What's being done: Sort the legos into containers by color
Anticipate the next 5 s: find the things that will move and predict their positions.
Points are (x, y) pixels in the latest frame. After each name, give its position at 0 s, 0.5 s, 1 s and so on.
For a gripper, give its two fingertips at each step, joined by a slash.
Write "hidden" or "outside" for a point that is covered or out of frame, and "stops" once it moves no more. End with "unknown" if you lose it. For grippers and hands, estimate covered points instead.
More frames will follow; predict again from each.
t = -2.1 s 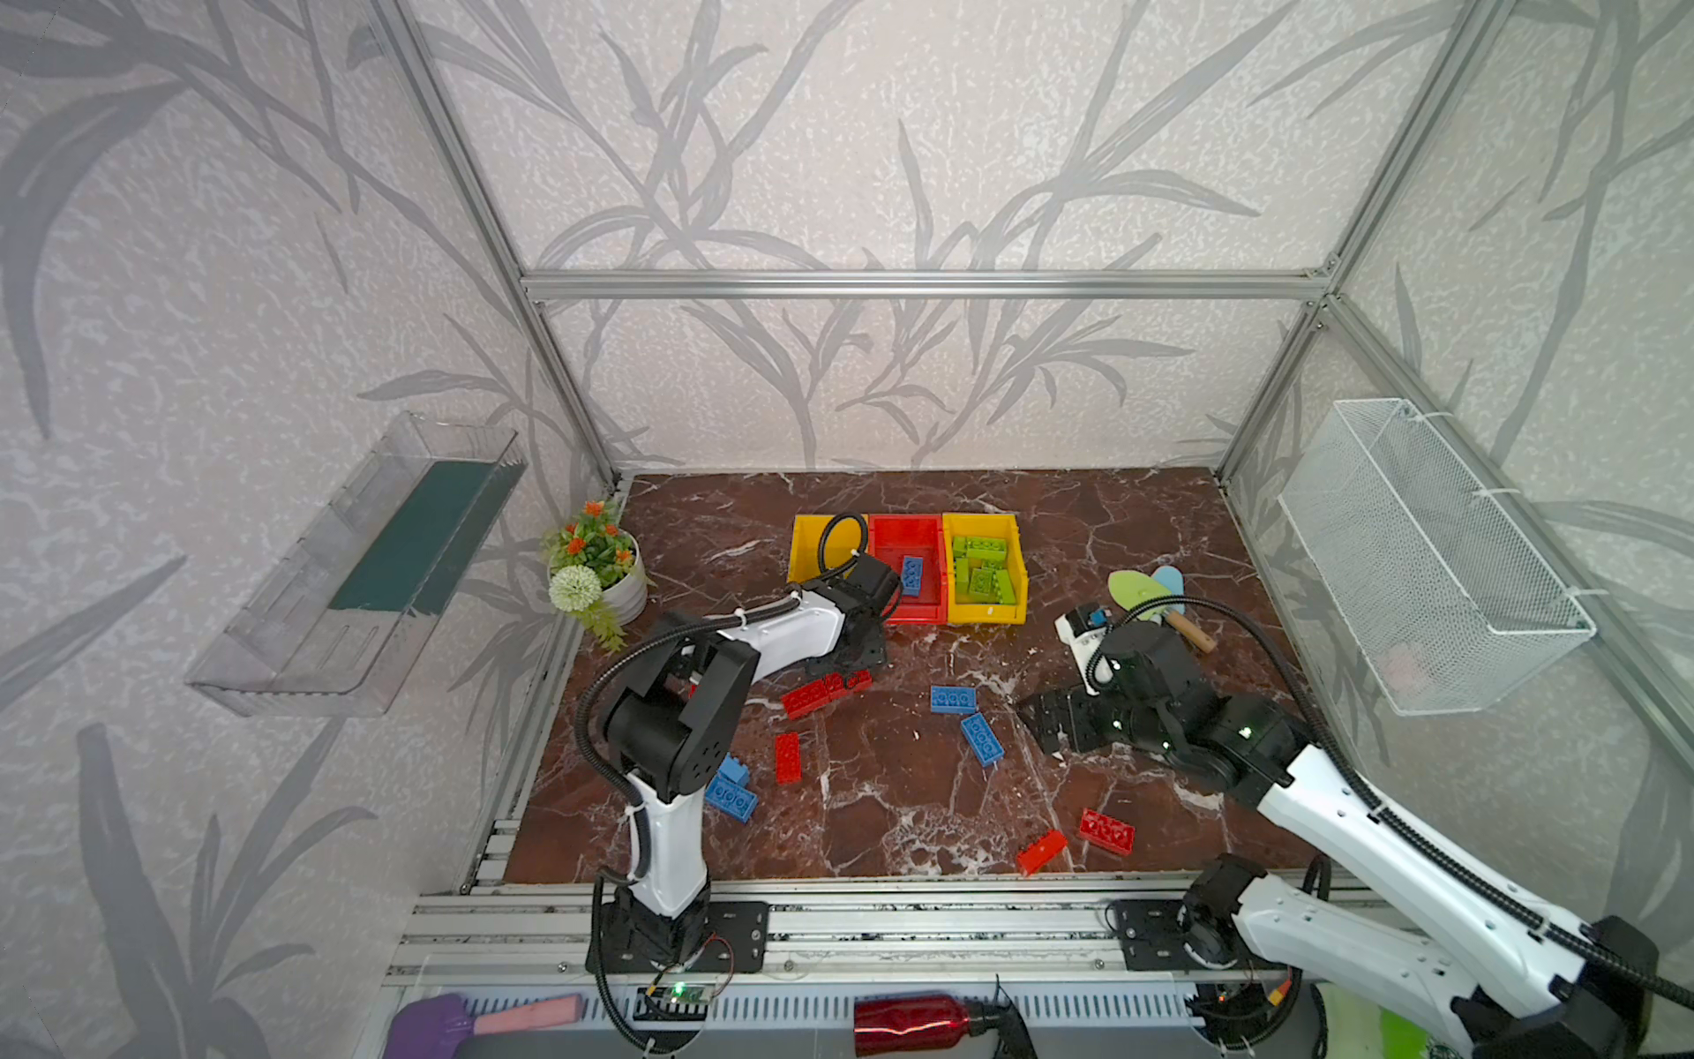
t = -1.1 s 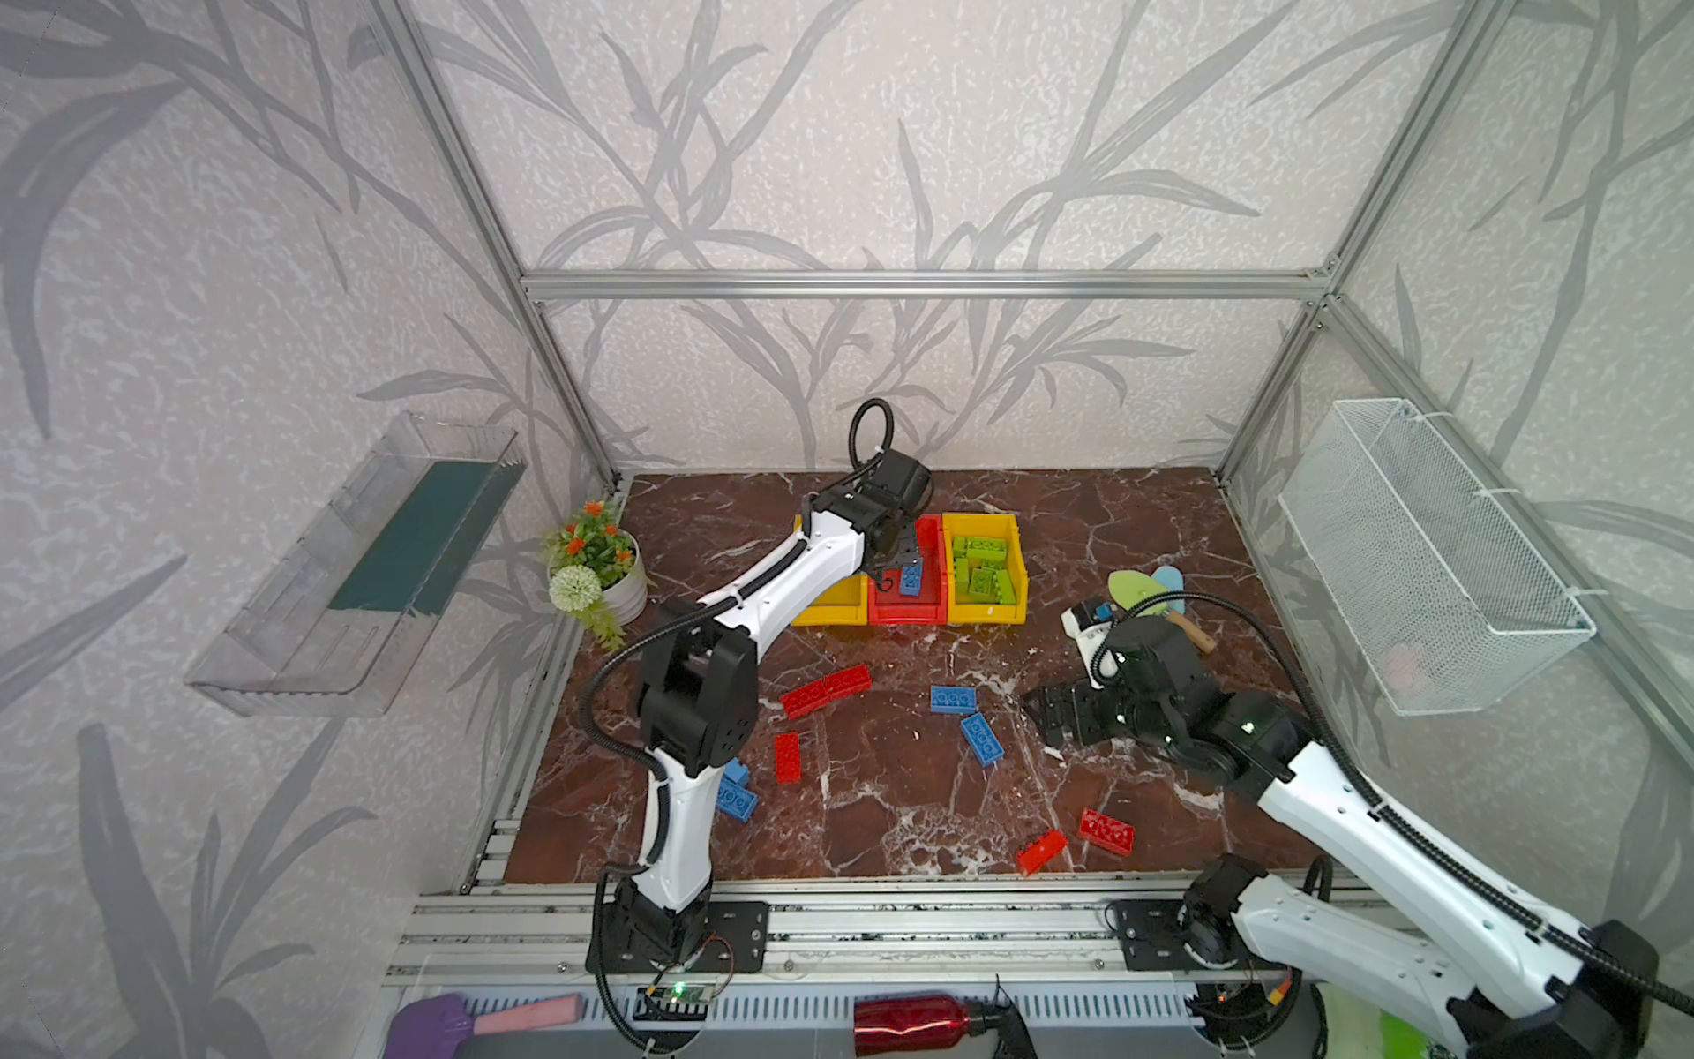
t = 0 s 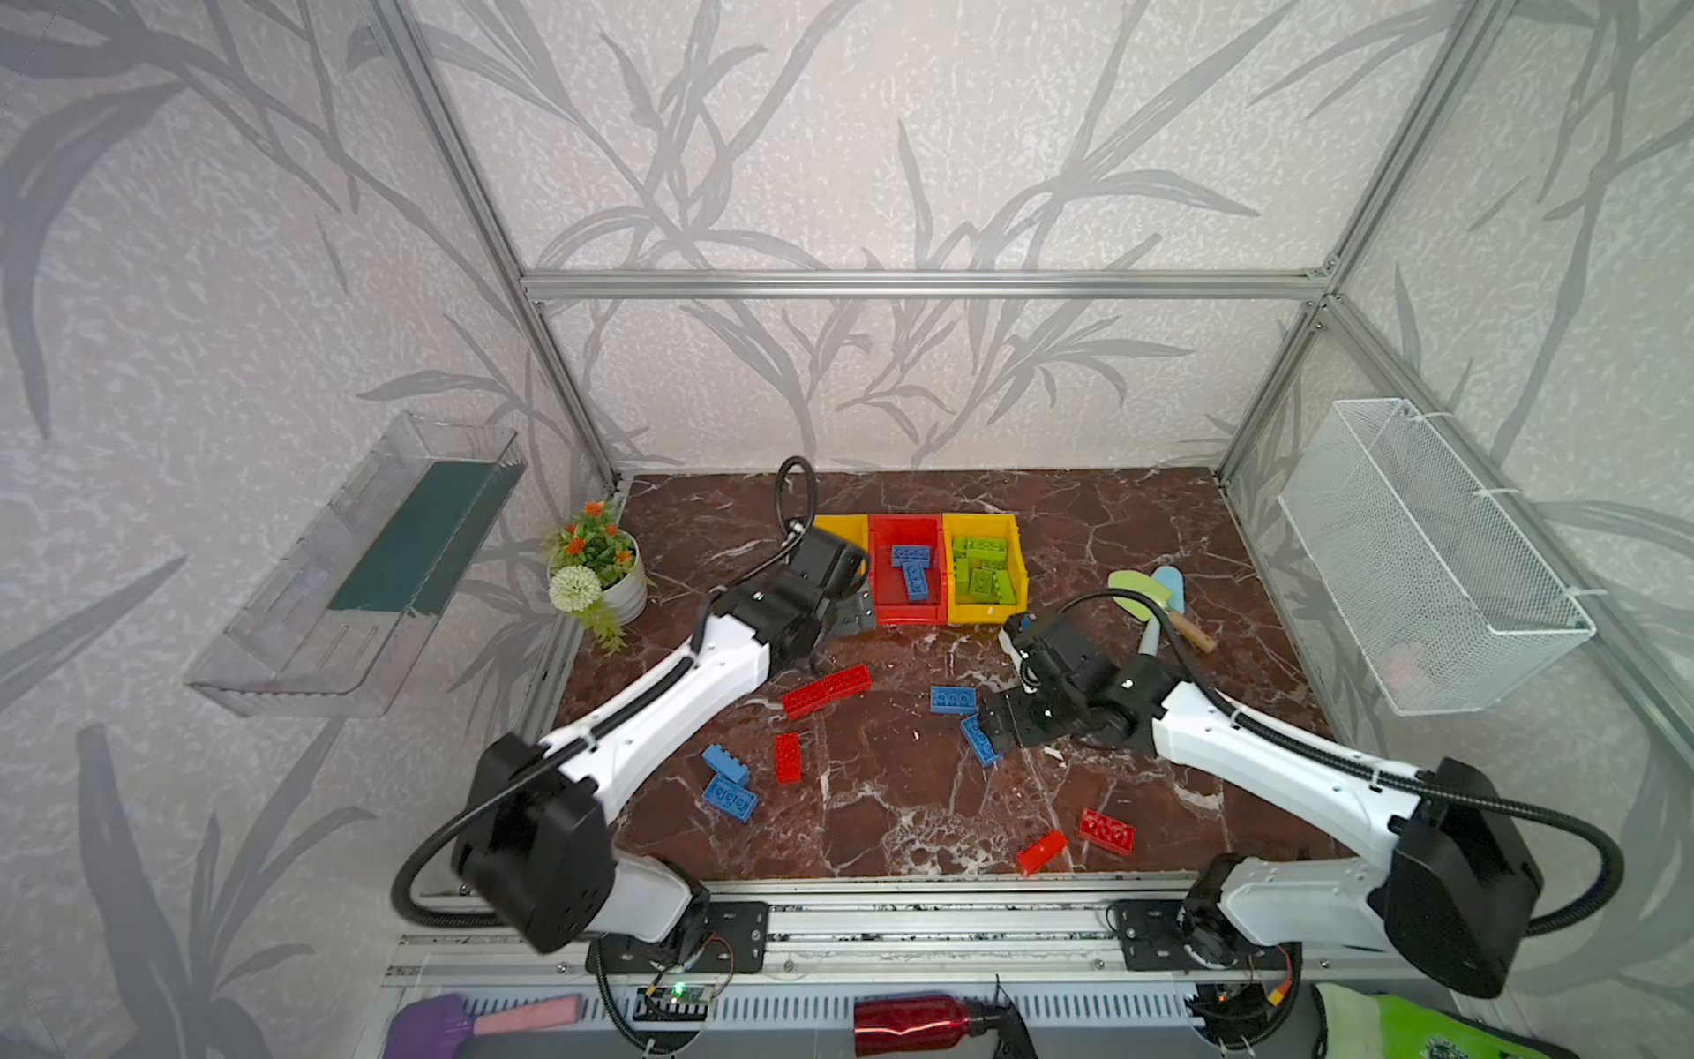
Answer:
blue lego brick: (953, 699) hidden hidden hidden hidden (892, 564) stops
blue lego brick: (982, 739) (982, 739) (982, 739) (982, 739) (982, 739) (982, 739) (982, 739) (982, 739) (984, 741) (951, 730) (921, 618)
robot's left gripper: (791, 611)/(857, 598) (724, 707)/(793, 689) (719, 730)/(786, 710) (723, 731)/(789, 711) (744, 721)/(810, 703) (769, 698)/(835, 682) (839, 705)/(907, 702) (926, 731)/(993, 728) (952, 735)/(1003, 732) (937, 733)/(958, 734) (893, 587)/(913, 586)
robot's right gripper: (980, 722)/(1043, 704) (935, 708)/(998, 698) (919, 701)/(973, 697) (926, 696)/(968, 691) (885, 575)/(924, 567) (876, 548)/(927, 533) (991, 630)/(1057, 614) (1069, 678)/(1142, 670) (1081, 692)/(1154, 687) (1083, 693)/(1155, 688) (1070, 697)/(1139, 690)

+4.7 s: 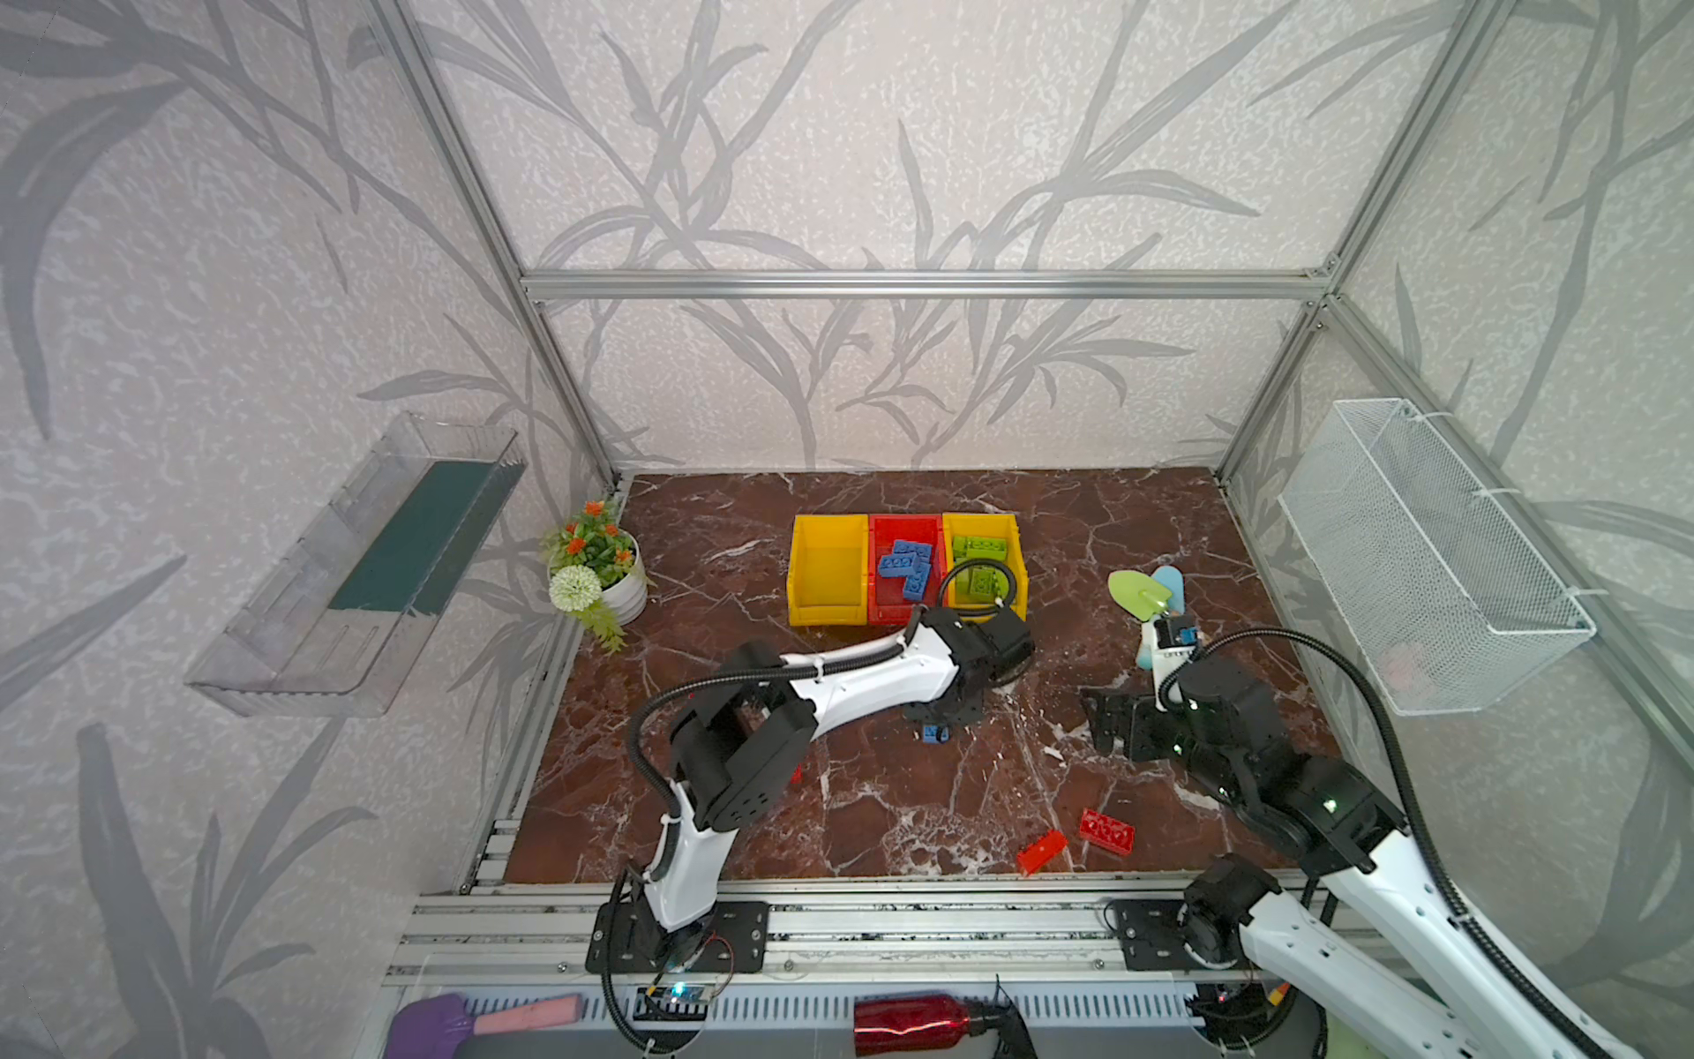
blue lego brick: (937, 725) (913, 564) (892, 556) (892, 554) (892, 553) (892, 553) (892, 553) (892, 553) (892, 553) hidden hidden
blue lego brick: hidden hidden hidden (725, 765) (725, 765) hidden hidden hidden (913, 551) stops
robot's left gripper: (923, 706)/(942, 707) (891, 537)/(910, 535) (875, 522)/(919, 517) (829, 552)/(879, 542) (703, 744)/(751, 715) (697, 770)/(732, 744) (719, 766)/(741, 748) (766, 668)/(779, 661) (876, 549)/(888, 545) (876, 552)/(917, 543) (770, 667)/(820, 649)
robot's right gripper: (1082, 694)/(1153, 688) (1066, 698)/(1135, 692) (1060, 680)/(1130, 675) (1036, 675)/(1101, 668) (979, 702)/(1039, 681) (983, 699)/(1043, 678) (990, 702)/(1052, 682) (998, 698)/(1061, 677) (1028, 685)/(1093, 671) (1039, 682)/(1104, 673) (1003, 714)/(1064, 691)

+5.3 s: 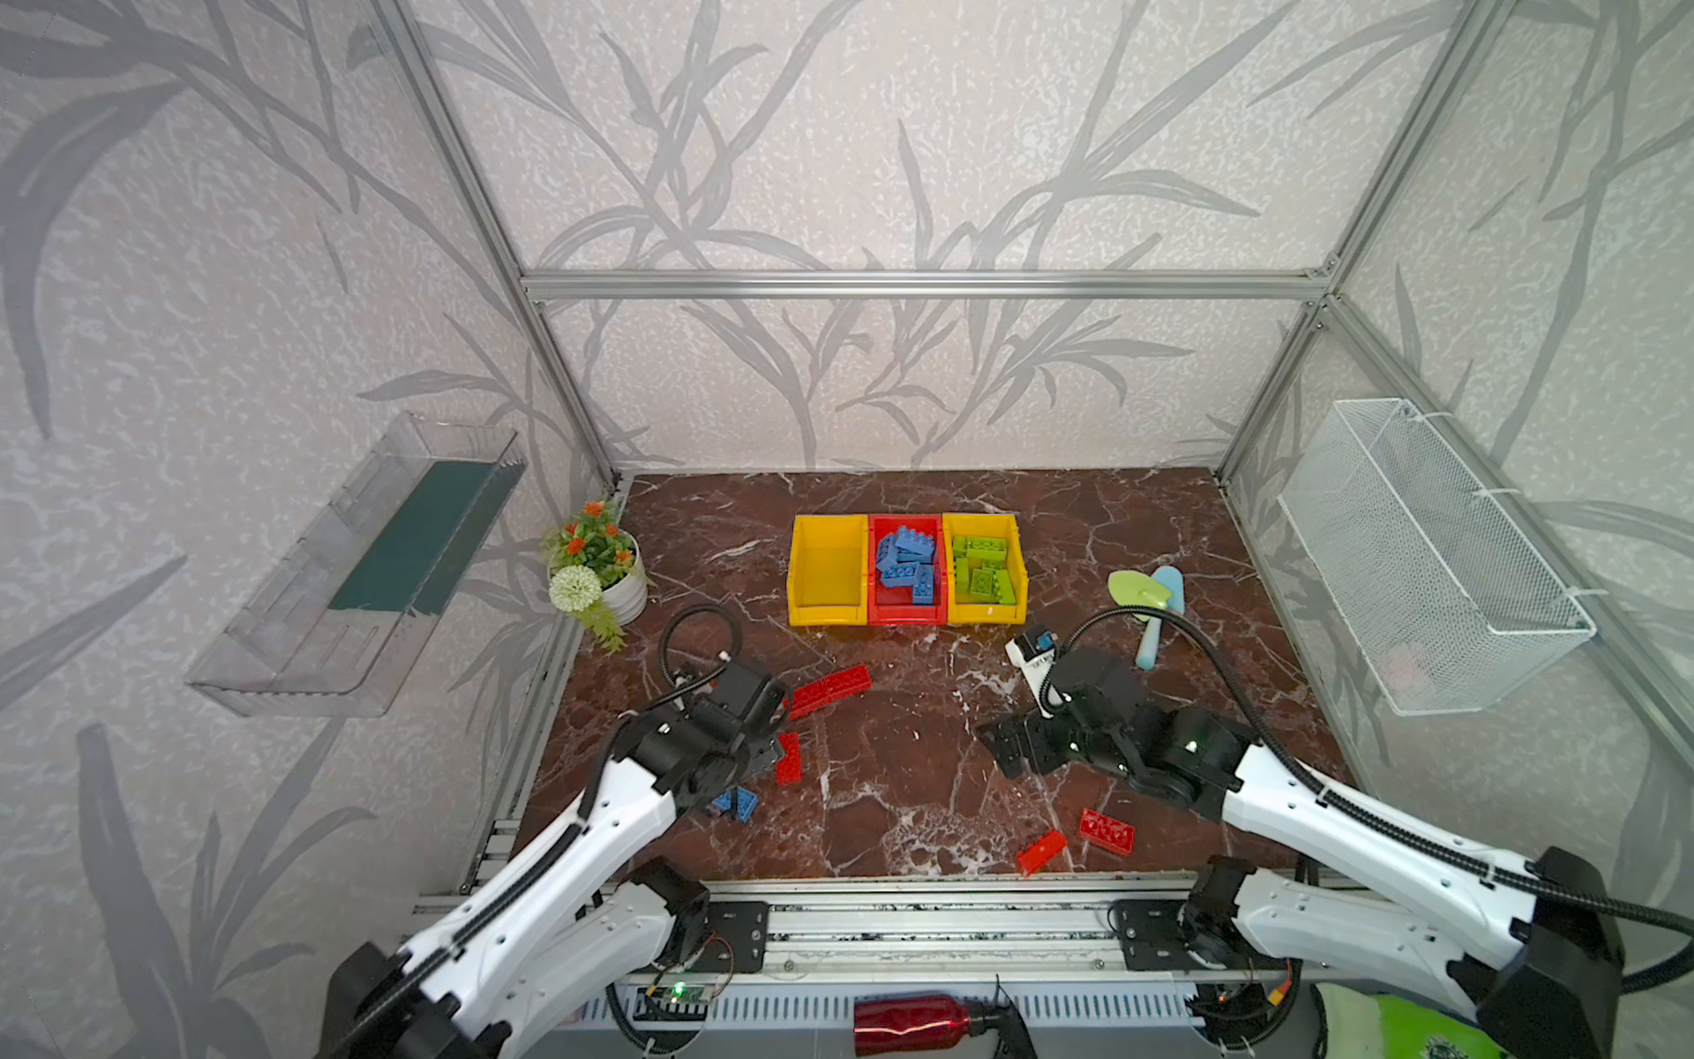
blue lego brick: (731, 797) hidden hidden hidden (864, 579) (900, 570) stops
robot's left gripper: (713, 771)/(762, 741) (704, 820)/(749, 784) (714, 807)/(736, 790) (759, 685)/(778, 674) (864, 548)/(882, 543) (884, 539)/(930, 529) (828, 591)/(881, 582) (797, 672)/(851, 677) (821, 660)/(869, 676) (833, 667)/(874, 684) (829, 680)/(868, 692)
robot's right gripper: (979, 731)/(1038, 701) (979, 729)/(1039, 699) (985, 730)/(1045, 700) (996, 715)/(1058, 688) (1028, 696)/(1093, 678) (1038, 691)/(1105, 678) (1031, 697)/(1096, 687) (1008, 715)/(1072, 697) (1015, 725)/(1080, 706) stops

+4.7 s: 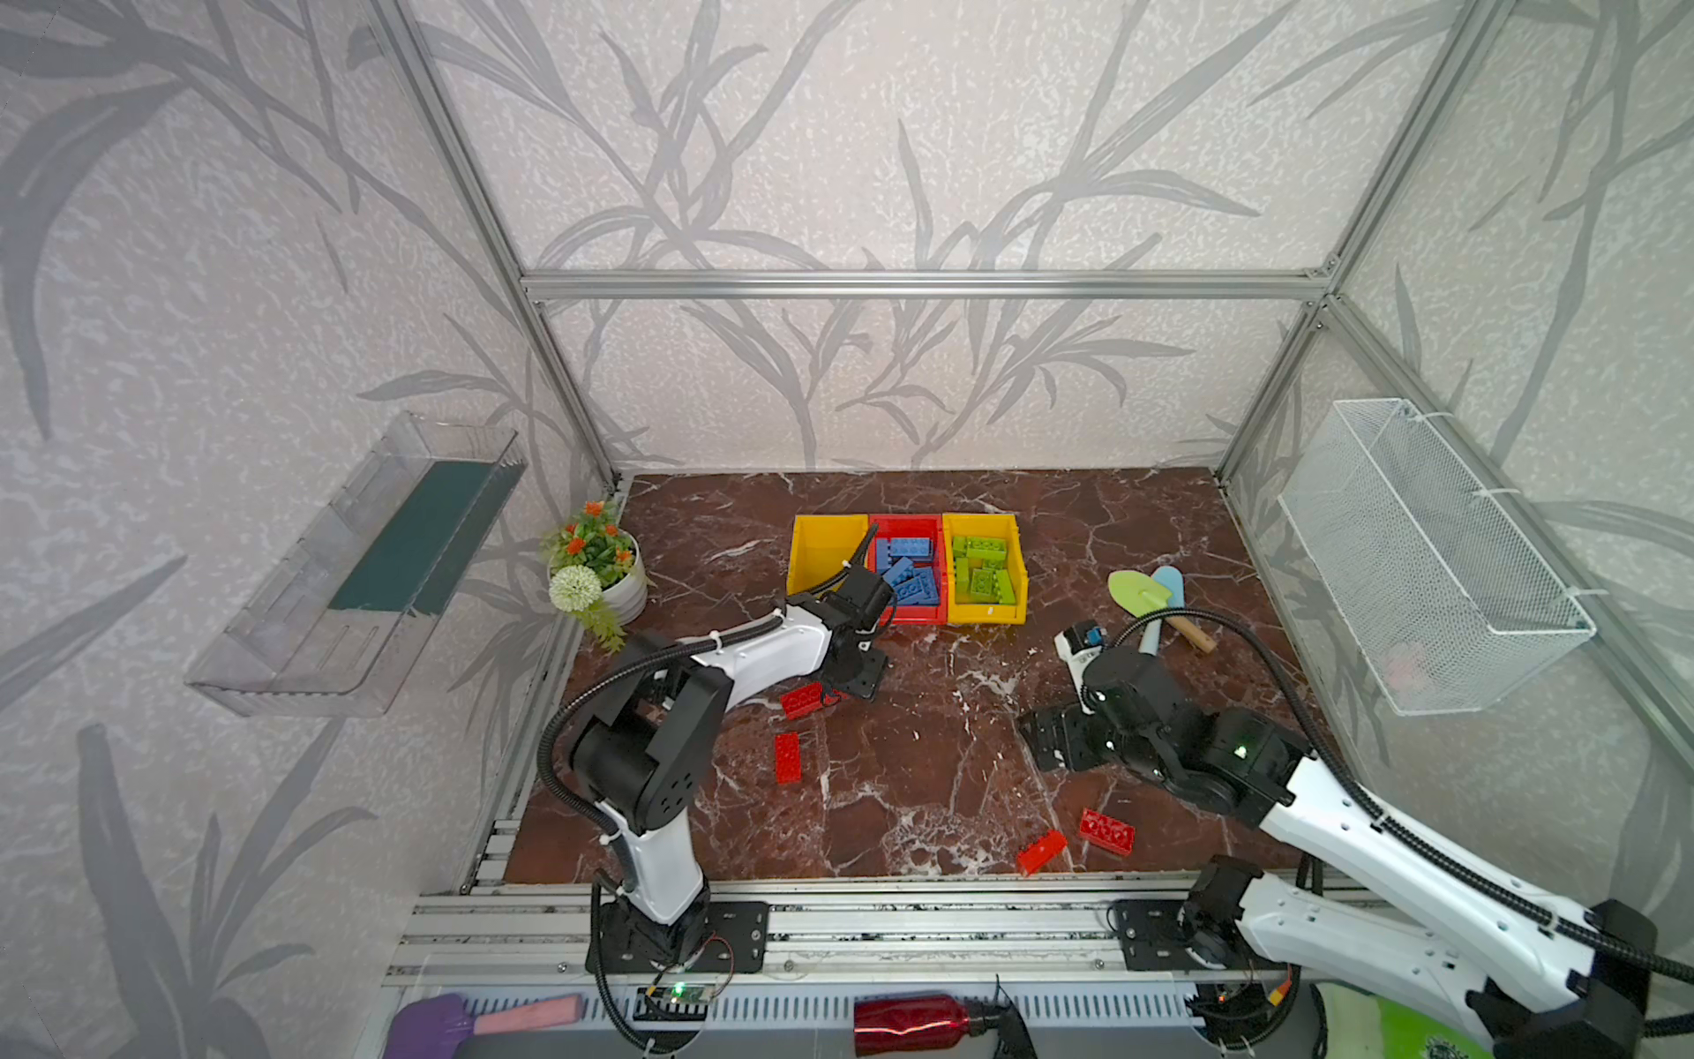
robot's left gripper: (835, 671)/(871, 685) (821, 685)/(866, 697) (828, 696)/(855, 702) (836, 687)/(854, 691) (839, 588)/(858, 590) (822, 548)/(862, 550) (774, 603)/(828, 600) (734, 729)/(790, 702) (750, 727)/(804, 698) (756, 726)/(809, 700) (776, 712)/(801, 701)

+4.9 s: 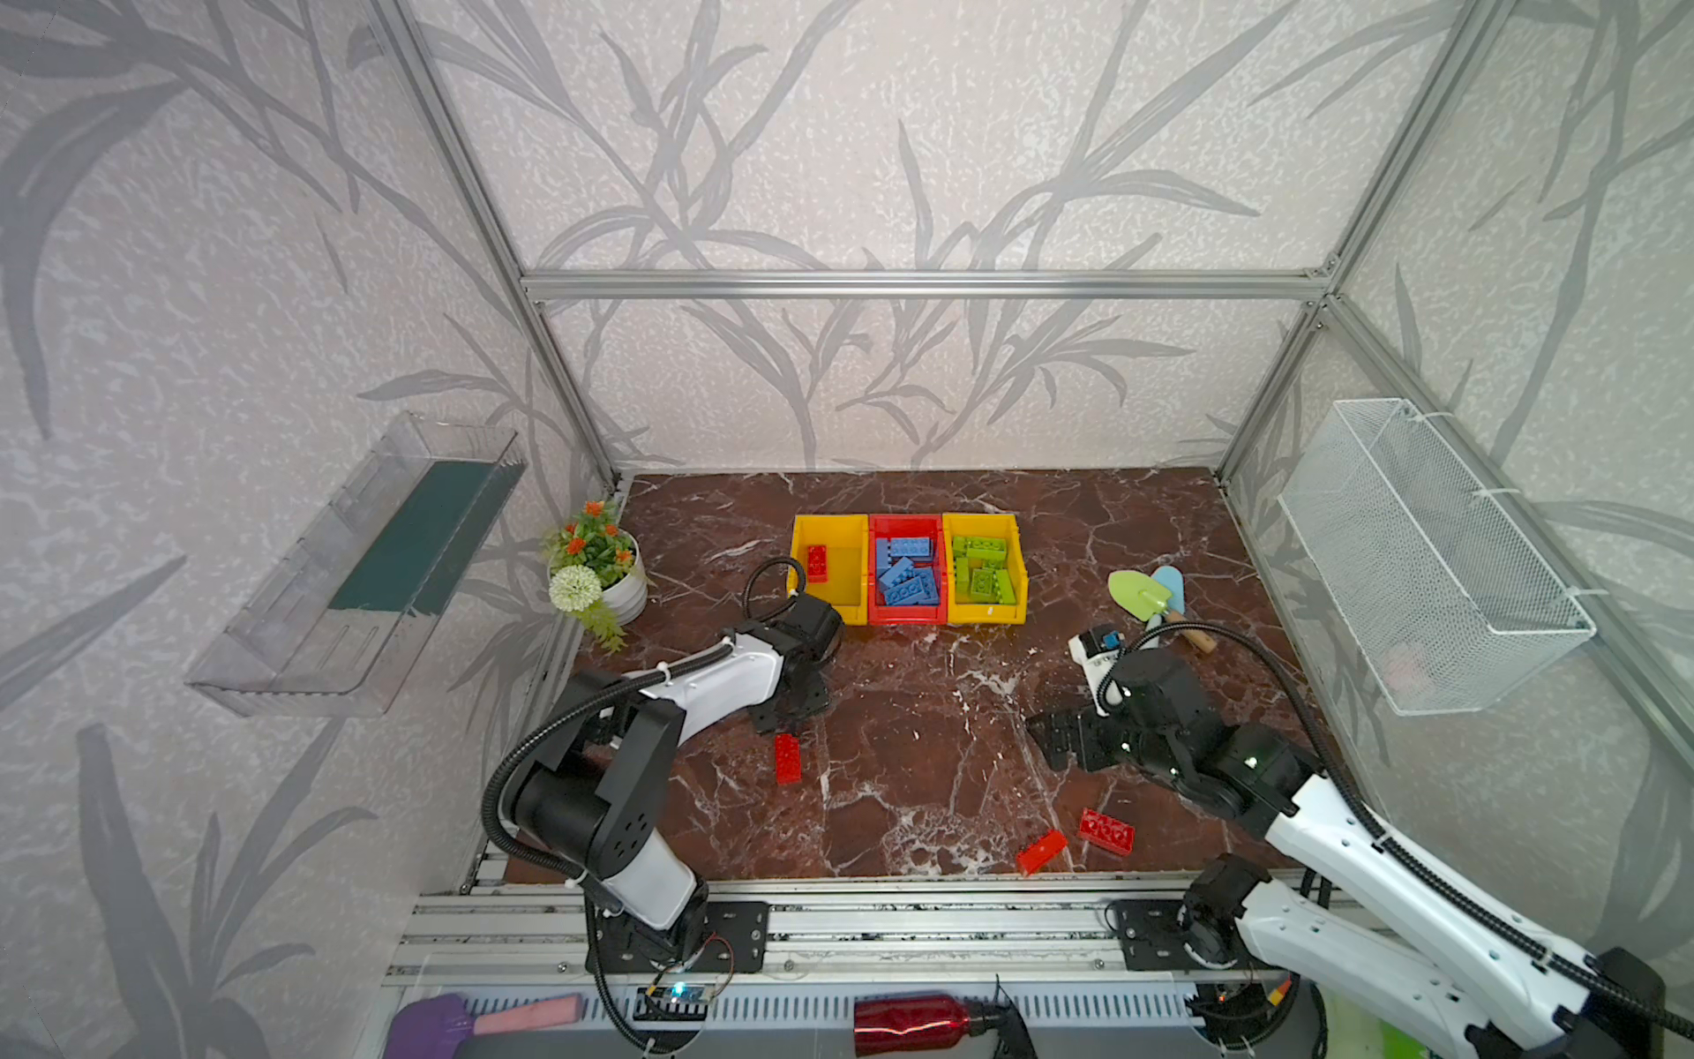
red lego brick: hidden hidden (844, 567) (829, 593) (826, 593) (826, 593) (826, 593) hidden (826, 593) stops
red lego brick: (786, 757) (786, 757) (786, 757) (786, 757) (786, 757) hidden hidden hidden (850, 564) stops
robot's left gripper: (772, 718)/(803, 705) (786, 629)/(822, 616) (806, 561)/(855, 549) (790, 580)/(849, 565) (746, 735)/(808, 726) (765, 764)/(813, 756) (786, 758)/(809, 755) (819, 660)/(838, 658) (827, 566)/(845, 563) (816, 551)/(869, 547) (722, 645)/(782, 632)
robot's right gripper: (1027, 725)/(1088, 708) (1023, 723)/(1085, 707) (1028, 709)/(1092, 694) (1027, 707)/(1091, 692) (1011, 716)/(1069, 699) (1015, 734)/(1073, 714) (1018, 735)/(1077, 716) (1014, 730)/(1074, 710) (1015, 710)/(1076, 695) (1022, 690)/(1083, 680) (1013, 696)/(1070, 685)

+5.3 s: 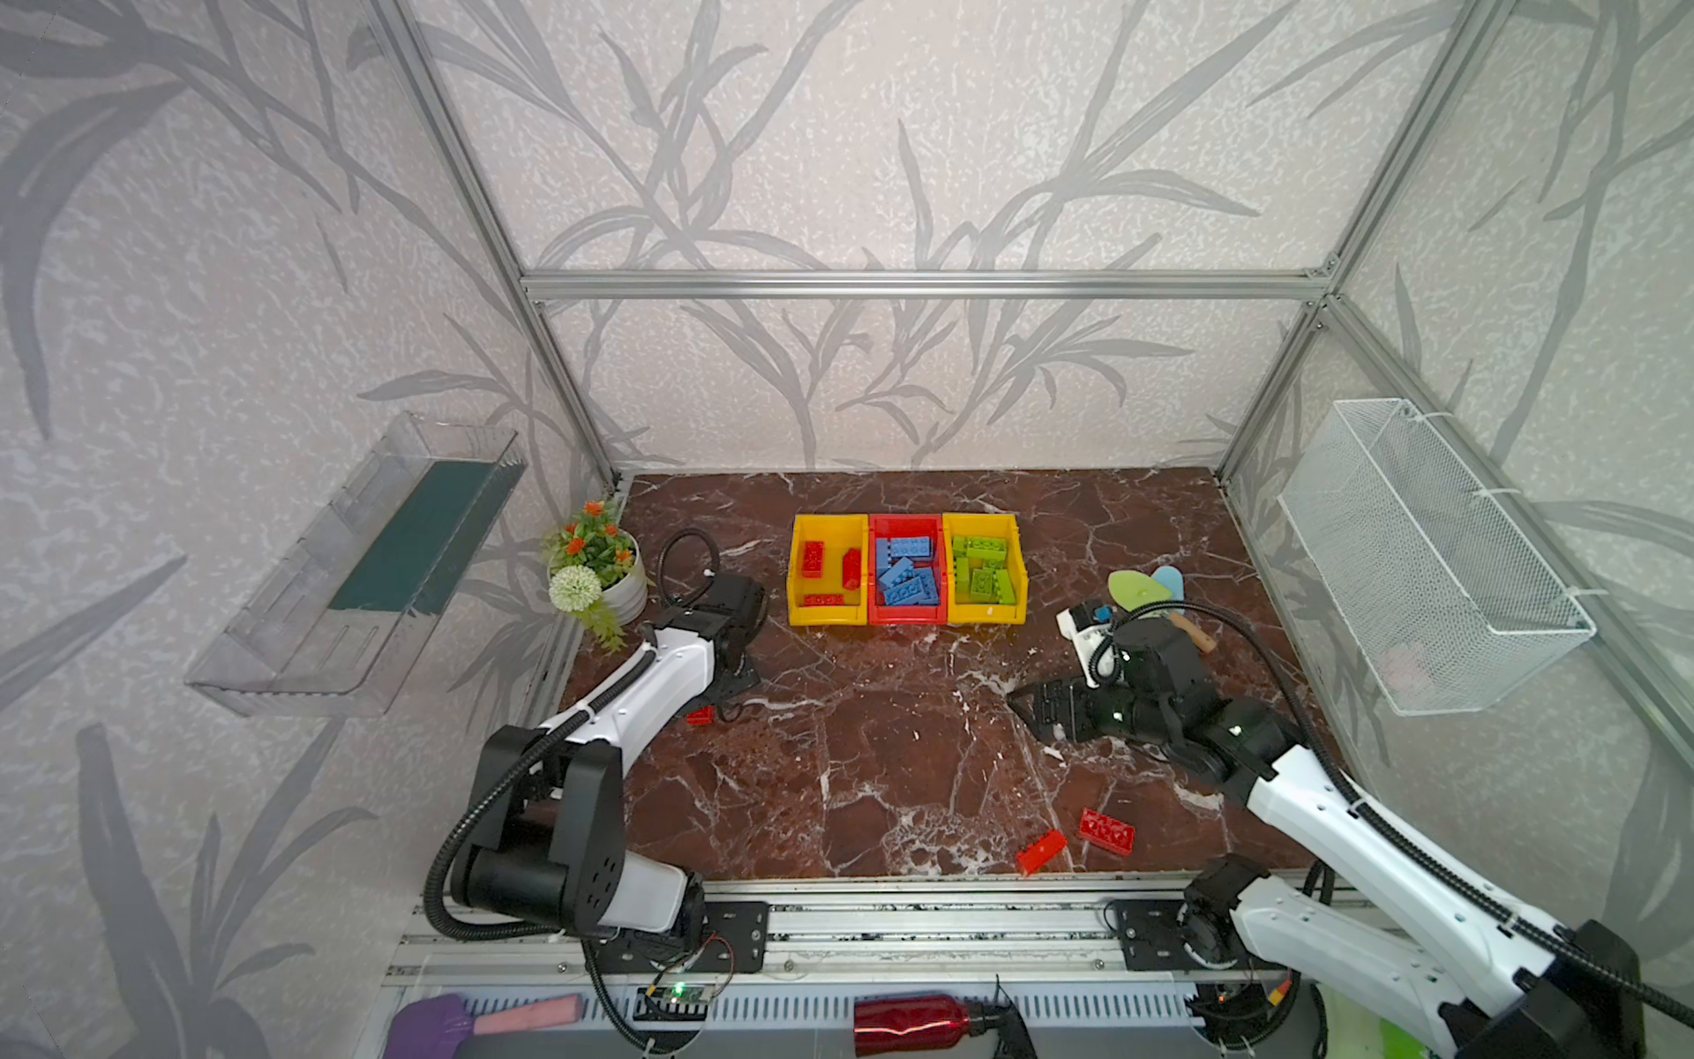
red lego brick: (701, 702) (707, 700) (714, 697) hidden (831, 582) hidden hidden (834, 585) stops
robot's left gripper: (667, 706)/(726, 681) (686, 705)/(727, 683) (707, 699)/(725, 690) (725, 686)/(743, 677) (796, 581)/(814, 576) (801, 571)/(856, 562) (775, 623)/(842, 609) (736, 686)/(805, 667) stops
robot's right gripper: (1008, 700)/(1063, 688) (1021, 705)/(1077, 692) (1025, 708)/(1082, 696) (1030, 712)/(1088, 700) (1031, 711)/(1090, 700) (1045, 716)/(1106, 709) (1031, 779)/(1098, 765) (1010, 842)/(1079, 826) (1020, 843)/(1076, 847) (1011, 841)/(1057, 849) (1022, 852)/(1047, 856)

